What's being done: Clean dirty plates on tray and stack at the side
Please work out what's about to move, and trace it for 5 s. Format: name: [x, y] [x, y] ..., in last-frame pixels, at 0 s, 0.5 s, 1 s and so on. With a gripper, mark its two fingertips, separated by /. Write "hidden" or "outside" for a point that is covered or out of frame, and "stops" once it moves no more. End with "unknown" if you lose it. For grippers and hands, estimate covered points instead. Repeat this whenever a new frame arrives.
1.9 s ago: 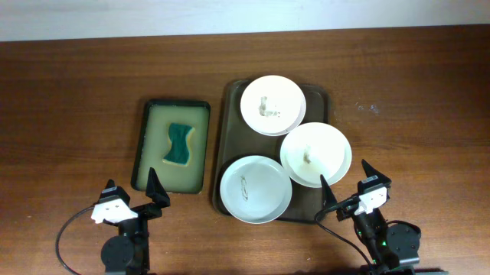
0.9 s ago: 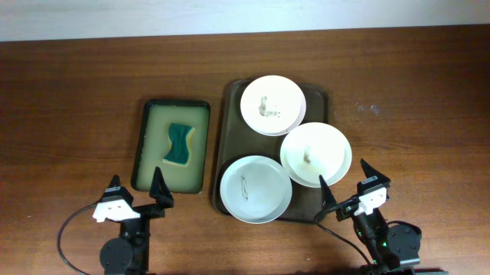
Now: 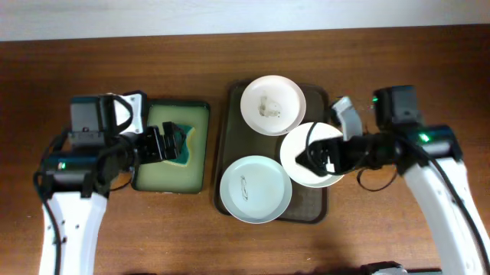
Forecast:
green and yellow sponge: [178, 144] [178, 144] [178, 144] [178, 144] [178, 144] [178, 147] [186, 146] [225, 131] [233, 134] [288, 149] [294, 158]
cream white plate: [315, 154] [315, 154] [317, 153] [320, 151] [322, 149] [322, 149] [322, 149] [325, 149] [325, 150] [305, 155] [302, 156]
pale blue plate: [256, 189] [256, 189] [256, 189] [257, 189] [257, 189] [257, 189] [257, 189] [257, 189] [257, 189] [247, 195] [247, 196]
pinkish white plate: [273, 105] [273, 105] [273, 105] [273, 105] [273, 105] [273, 105] [273, 105] [273, 105] [273, 105] [266, 103] [262, 103]
robot's left gripper: [147, 139]/[185, 133] [153, 141]/[187, 139] [154, 141]/[187, 139] [154, 142]/[187, 139] [173, 149]/[188, 148] [168, 146]/[187, 146] [177, 146]/[177, 146] [231, 123]/[231, 123] [235, 123]/[235, 123] [287, 138]/[287, 138] [294, 150]/[294, 150]
robot's right gripper: [297, 160]/[324, 152] [288, 191]/[301, 189] [286, 184]/[290, 183] [281, 192]/[298, 189] [283, 152]/[303, 147] [331, 135]/[351, 142] [343, 148]/[365, 155] [346, 158]/[354, 160] [355, 155]/[359, 156] [336, 160]/[336, 160] [334, 160]/[334, 160]

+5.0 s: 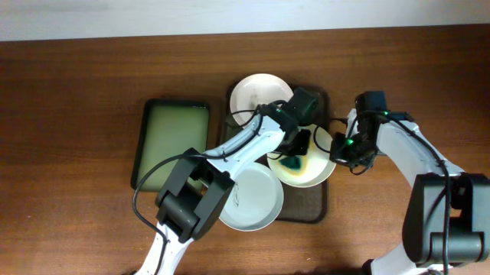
green and yellow sponge: [294, 158] [294, 148] [296, 151] [246, 150] [182, 149] [169, 148] stops
cream white plate: [302, 156] [307, 150] [302, 152] [302, 154] [302, 156] [308, 152] [301, 138] [291, 133] [316, 125] [366, 141] [397, 150]
robot's left gripper: [294, 150]/[294, 150] [290, 138]/[290, 138] [315, 150]/[315, 150] [270, 135]/[270, 135] [175, 127]/[175, 127] [148, 126]/[186, 120] [143, 132]/[184, 125] stops
robot's right gripper: [334, 160]/[334, 160] [335, 161]/[335, 161] [337, 161]/[337, 161] [332, 161]/[333, 161] [334, 162]/[334, 162] [341, 153]/[342, 153] [331, 141]/[331, 141] [317, 138]/[317, 138] [365, 129]/[365, 129] [422, 169]/[426, 174] [317, 161]/[333, 160]

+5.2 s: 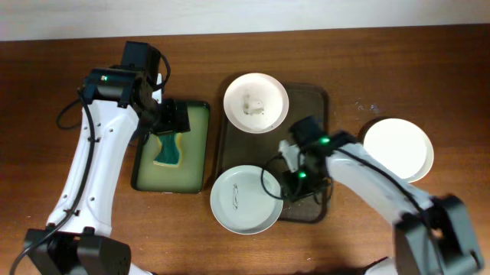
green and yellow sponge: [168, 147] [168, 147] [168, 147] [168, 147] [168, 150] [169, 140] [220, 142] [268, 152] [259, 160] [256, 159] [253, 157]
pale blue plate: [247, 199] [284, 161] [283, 163] [283, 163] [283, 163] [283, 163] [282, 162] [280, 164] [278, 166] [276, 163] [274, 160]
robot's left gripper: [144, 133]/[184, 126] [144, 133]/[184, 126] [150, 131]/[186, 125] [162, 155]/[178, 153] [166, 149]/[172, 148] [167, 133]/[167, 133] [233, 124]/[233, 124] [285, 151]/[285, 151] [255, 154]/[255, 154] [288, 170]/[288, 170] [250, 150]/[250, 150]
robot's right gripper: [282, 197]/[295, 192] [315, 160]/[315, 160] [311, 153]/[325, 152] [312, 157]/[326, 156] [312, 157]/[326, 156] [319, 156]/[336, 158] [311, 162]/[321, 162] [310, 163]/[310, 163] [307, 164]/[307, 164] stops

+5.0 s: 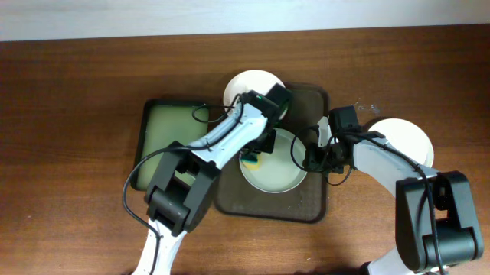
green and yellow sponge: [253, 157] [285, 165] [243, 147] [174, 128] [160, 156] stops
pale blue plate: [274, 160] [282, 160] [278, 159] [278, 159] [279, 164] [288, 159] [283, 150] [280, 147] [281, 147] [281, 147] [296, 137]
robot's left gripper: [250, 150]/[250, 150] [292, 162]/[292, 162] [242, 142]/[242, 142] [178, 118]/[178, 118] [153, 145]/[173, 142] [141, 127]/[181, 120] stops
robot's right gripper: [305, 165]/[305, 165] [311, 164]/[311, 164] [309, 164]/[309, 164] [309, 164]/[309, 164] [310, 171]/[310, 171] [336, 148]/[337, 148] [317, 149]/[317, 149] stops

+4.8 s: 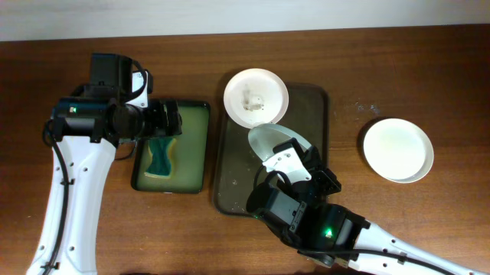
green and yellow sponge: [160, 157] [160, 157] [160, 157] [160, 157] [160, 157] [160, 157] [160, 157] [160, 157] [160, 159] [167, 157] [208, 142]
pale blue plate: [281, 147] [318, 124] [407, 150] [401, 149] stops
pinkish white plate: [256, 99] [256, 99] [256, 99] [256, 99] [262, 106] [278, 124] [271, 158] [268, 165] stops
robot's left gripper: [141, 127]/[181, 120] [141, 128]/[181, 121] [141, 128]/[181, 120] [141, 128]/[181, 120] [141, 128]/[181, 121] [141, 128]/[181, 121] [141, 128]/[181, 121] [141, 127]/[181, 120] [144, 157]/[169, 151] [160, 159]/[160, 159] [209, 137]/[209, 137]
robot's right gripper: [313, 149]/[314, 149] [354, 137]/[354, 137] [432, 176]/[432, 176] [353, 114]/[372, 120] [282, 96]/[297, 96] [307, 119]/[307, 120] [298, 168]/[301, 168] [320, 132]/[341, 133] [319, 142]/[339, 142] [320, 142]/[341, 143] [298, 158]/[308, 157]

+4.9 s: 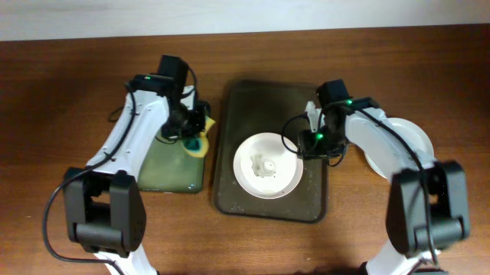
green and yellow sponge: [198, 139] [252, 152] [250, 155] [248, 158] [249, 162] [251, 165] [248, 161] [244, 156] [226, 146] [179, 135] [177, 151]
pinkish white plate: [268, 165] [270, 164] [270, 163] [269, 161] [269, 159] [269, 158] [268, 156] [268, 154] [268, 154] [272, 154] [274, 145]
robot's left gripper: [195, 134]/[195, 134] [254, 147]/[254, 147] [274, 162]/[274, 162] [249, 153]/[249, 153] [290, 165]/[290, 165] [261, 171]/[261, 171] [250, 144]/[250, 144] [285, 161]/[285, 161] [227, 136]/[227, 136] [171, 143]/[172, 142] [155, 140]/[192, 129]
robot's right gripper: [298, 156]/[312, 155] [300, 162]/[300, 162] [301, 161]/[302, 161] [300, 161]/[300, 161] [303, 160]/[304, 160] [301, 159]/[301, 159] [299, 159]/[299, 159] [303, 159]/[303, 159] [299, 159]/[299, 159] [312, 149]/[313, 149] [313, 149]/[313, 149]

